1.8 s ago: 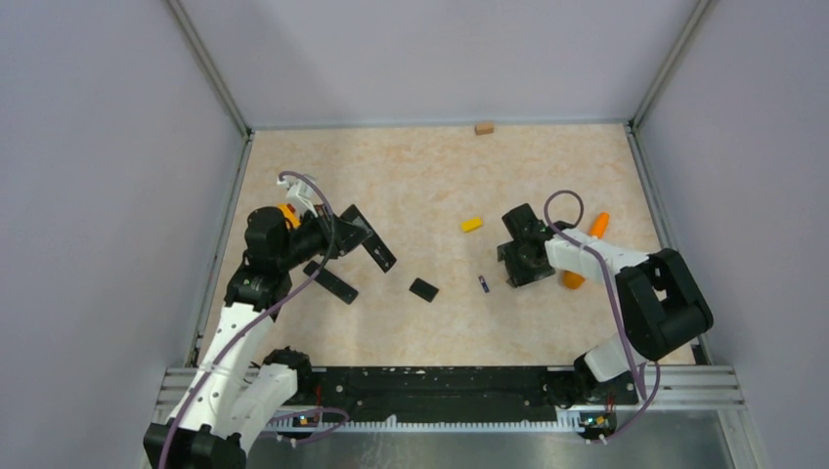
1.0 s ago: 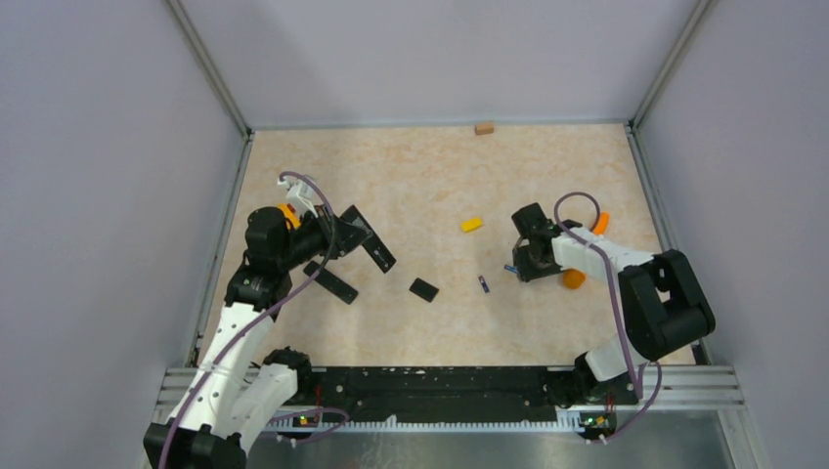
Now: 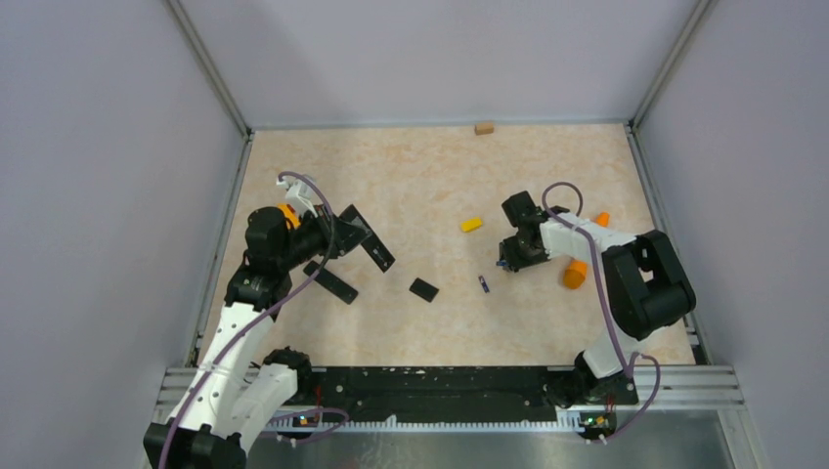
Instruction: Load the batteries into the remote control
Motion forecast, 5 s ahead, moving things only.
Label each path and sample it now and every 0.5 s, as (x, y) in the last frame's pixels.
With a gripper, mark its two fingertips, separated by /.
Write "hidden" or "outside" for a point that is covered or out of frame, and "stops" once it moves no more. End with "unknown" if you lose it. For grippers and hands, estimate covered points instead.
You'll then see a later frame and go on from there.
black remote control with battery compartment: (369, 238) (369, 238) (387, 246) (408, 256) (408, 257) (408, 256) (408, 255) (407, 252) (406, 250) stops
blue battery: (503, 263) (501, 262) (473, 240) (429, 255) (421, 267) (420, 270) (425, 275) (426, 274) (424, 273) stops
robot's left gripper: (366, 231)/(369, 230) (367, 231)/(369, 231) (386, 237)/(387, 236) (405, 246)/(407, 245) (407, 247)/(408, 246) (407, 247)/(408, 245) (407, 245)/(408, 243) (405, 243)/(406, 241) (404, 241)/(405, 240) (405, 237)/(406, 235) (405, 235)/(406, 233)
robot's right gripper: (503, 262)/(505, 268) (503, 260)/(503, 261) (473, 236)/(473, 236) (429, 258)/(429, 257) (426, 272)/(426, 271) (424, 275)/(425, 274) (420, 275)/(425, 271) (420, 271)/(422, 269) (416, 268)/(418, 267) (414, 265)/(419, 262) (409, 260)/(419, 255)

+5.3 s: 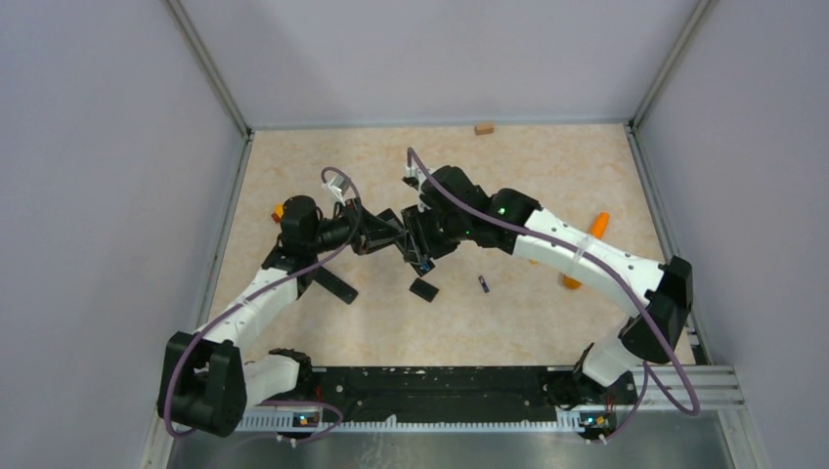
black remote control with battery compartment: (405, 242) (405, 245) (401, 233) (394, 211) (390, 203) stops
blue battery: (422, 264) (421, 263) (418, 248) (412, 221) (408, 210) stops
robot's left gripper: (404, 234)/(405, 232) (405, 237)/(405, 235) (400, 222)/(399, 220) (390, 201)/(389, 198) (385, 191)/(384, 188) stops
robot's right gripper: (407, 256)/(420, 251) (415, 241)/(428, 236) (414, 227)/(439, 231) (417, 206)/(427, 216) (418, 201)/(420, 207) (417, 202)/(418, 206) (416, 203)/(417, 207) (419, 200)/(424, 211) (414, 207)/(419, 215) (410, 210)/(413, 216) (409, 210)/(412, 216)

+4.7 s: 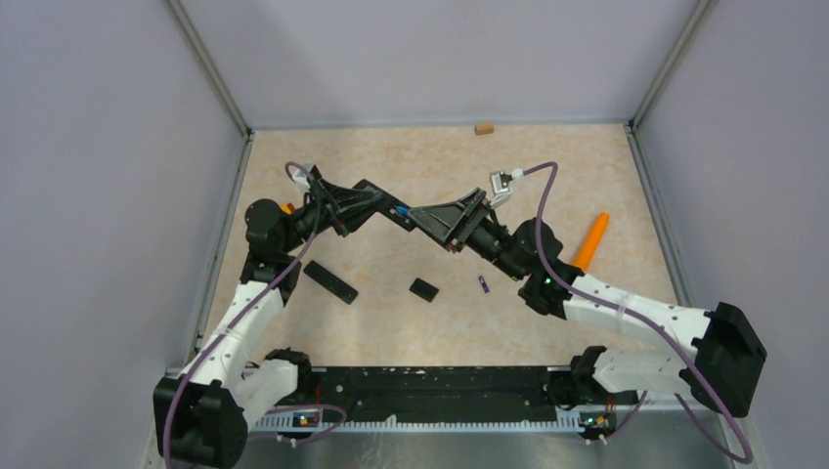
black remote control with battery compartment: (386, 205) (385, 203) (378, 198) (376, 204) (379, 218) (382, 237) (379, 239) (358, 230) (342, 228) (335, 227) (331, 225)
blue battery: (404, 212) (403, 211) (399, 210) (399, 220) (398, 238) (395, 255) (391, 258) (374, 247) (358, 242) (350, 242) (346, 240)
robot's left gripper: (384, 196)/(382, 192) (383, 194)/(381, 191) (377, 188)/(376, 186) (374, 193)/(374, 192) (381, 210)/(382, 210) (385, 228)/(385, 229) (384, 230)/(384, 231) (354, 222)/(356, 221) (340, 221)/(343, 220) (330, 219)/(334, 218) (327, 219)/(331, 217)
robot's right gripper: (409, 210)/(413, 217) (407, 210)/(409, 215) (406, 210)/(406, 212) (413, 214)/(422, 222) (397, 236)/(413, 224) (390, 259)/(392, 253) (386, 265)/(395, 246) (416, 258)/(444, 242) (426, 294)/(443, 277) (424, 302)/(440, 278) (425, 296)/(434, 285)

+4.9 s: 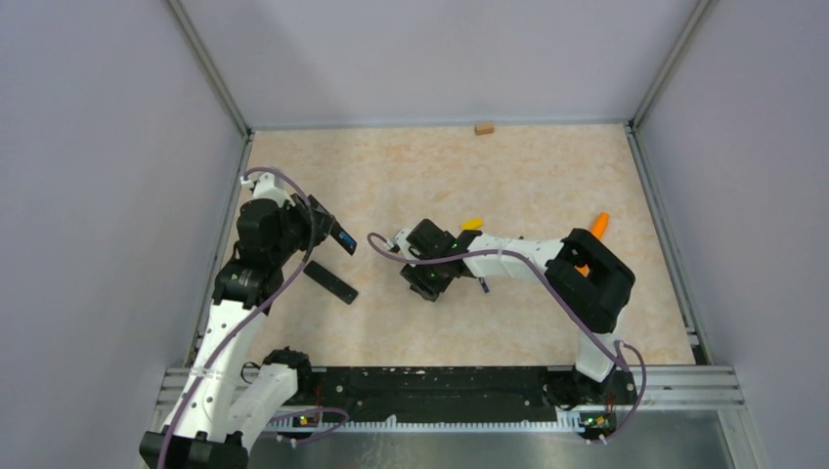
black remote control with battery compartment: (330, 225) (338, 222) (361, 207) (374, 208) (378, 219) (378, 221) (378, 221) (376, 220) (376, 219) (376, 222) (382, 226)
blue battery: (346, 240) (353, 238) (379, 220) (390, 222) hidden hidden hidden hidden hidden hidden hidden
small black battery cover: (424, 289) (424, 279) (417, 241) (408, 224) (396, 235) (393, 238) (392, 238) (390, 236) (390, 236) (389, 237) hidden
robot's left gripper: (327, 219)/(331, 217) (335, 220)/(339, 218) (360, 196)/(362, 195) (372, 199)/(373, 198) (376, 208)/(378, 208) (376, 211)/(378, 211) (376, 211)/(378, 210) (376, 210)/(378, 210) (375, 209)/(377, 208) (376, 211)/(378, 211) (384, 218)/(385, 217)
robot's right gripper: (425, 296)/(433, 285) (427, 289)/(435, 280) (421, 246)/(430, 235) (412, 238)/(421, 227) (400, 247)/(409, 235) (401, 246)/(410, 234) (398, 249)/(408, 238) (395, 248)/(405, 237) (393, 246)/(403, 235) (389, 249)/(401, 236) (386, 250)/(399, 239)

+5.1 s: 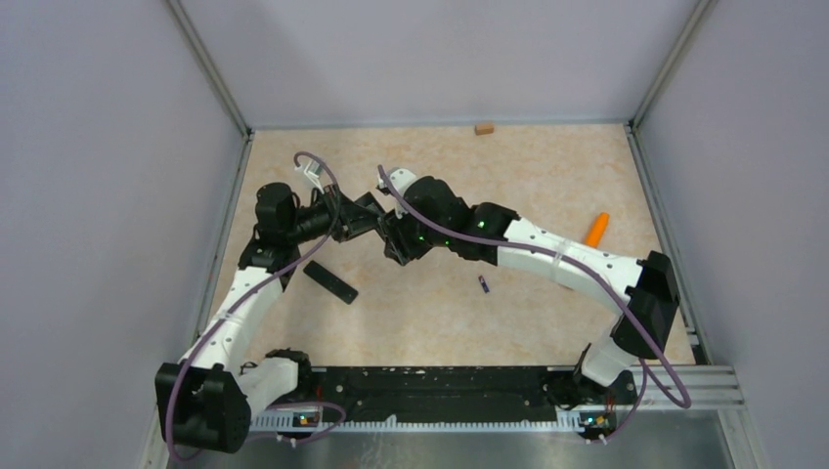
small black battery cover: hidden hidden (400, 253) (403, 251) (404, 246) (401, 242) (398, 239) (394, 235) (398, 246) (402, 260) (400, 266)
robot's left gripper: (385, 219)/(387, 218) (388, 222)/(389, 220) (387, 222)/(388, 220) (387, 220)/(387, 218) (385, 216)/(385, 214) (384, 212)/(384, 210) (379, 210)/(379, 208) (374, 205)/(374, 203) (385, 216)/(385, 215) (387, 225)/(387, 224) (388, 230)/(388, 230)
robot's right gripper: (388, 251)/(400, 240) (385, 249)/(406, 236) (382, 251)/(413, 235) (405, 242)/(431, 248) (396, 230)/(405, 240) (399, 232)/(402, 237) (393, 227)/(394, 231) (386, 220)/(387, 223) (397, 232)/(405, 238) (397, 250)/(405, 236) (385, 265)/(389, 255)

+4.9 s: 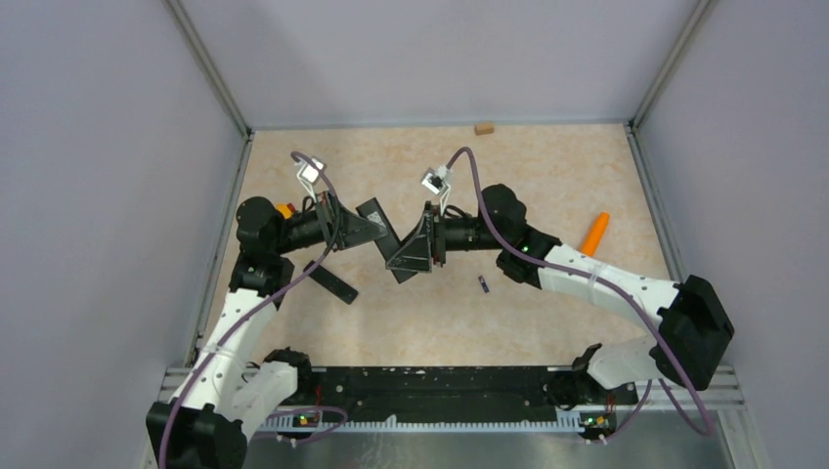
black remote control with battery compartment: (386, 240) (384, 243) (387, 232) (407, 199) (466, 195) (517, 194) (517, 198) (495, 205) hidden hidden hidden
small black battery cover: (400, 266) (397, 269) (397, 258) (412, 226) hidden hidden hidden hidden hidden hidden hidden
robot's left gripper: (387, 229)/(388, 229) (387, 234)/(387, 234) (384, 229)/(385, 229) (361, 223)/(380, 223) (334, 230)/(363, 223) (331, 234)/(361, 224) (313, 251)/(345, 233) (302, 284)/(332, 262) (306, 298)/(332, 275) (310, 288)/(327, 272) (353, 272)/(364, 264)
robot's right gripper: (385, 263)/(388, 256) (387, 268)/(388, 261) (380, 258)/(380, 257) (404, 217)/(406, 217) (504, 200)/(507, 199) (525, 201)/(528, 201) (515, 206)/(526, 203) (493, 225)/(519, 222) (476, 230)/(499, 231) (475, 234)/(497, 235) (460, 242)/(478, 245)

